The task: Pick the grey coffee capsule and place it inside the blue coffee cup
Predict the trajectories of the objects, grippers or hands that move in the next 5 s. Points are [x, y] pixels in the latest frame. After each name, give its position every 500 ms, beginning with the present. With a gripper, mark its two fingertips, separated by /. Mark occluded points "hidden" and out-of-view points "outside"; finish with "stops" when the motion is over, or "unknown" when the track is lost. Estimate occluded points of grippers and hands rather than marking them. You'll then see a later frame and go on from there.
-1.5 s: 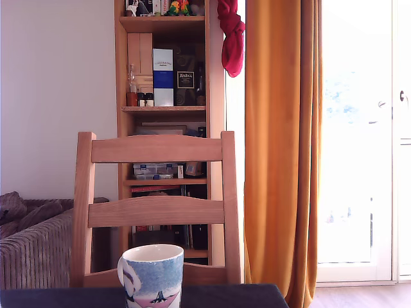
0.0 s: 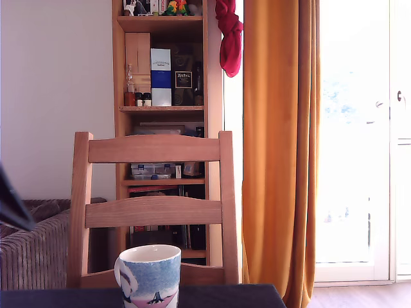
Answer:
grey coffee capsule: hidden hidden hidden hidden hidden hidden hidden [161, 247] [145, 238] [136, 240] hidden
gripper: outside/[29, 226] [32, 289]/[87, 271] outside/[111, 307] outside outside outside outside [176, 237]/[194, 225] [146, 238]/[165, 233] [134, 245]/[155, 241] [130, 246]/[158, 240]

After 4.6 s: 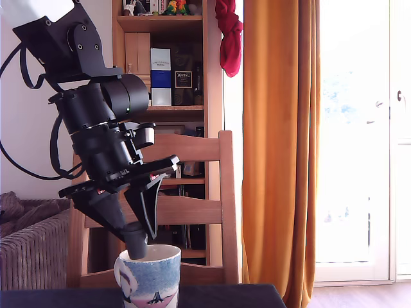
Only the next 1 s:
gripper: [134, 245]/[155, 241] [134, 241]/[158, 236] [122, 168]/[124, 167]

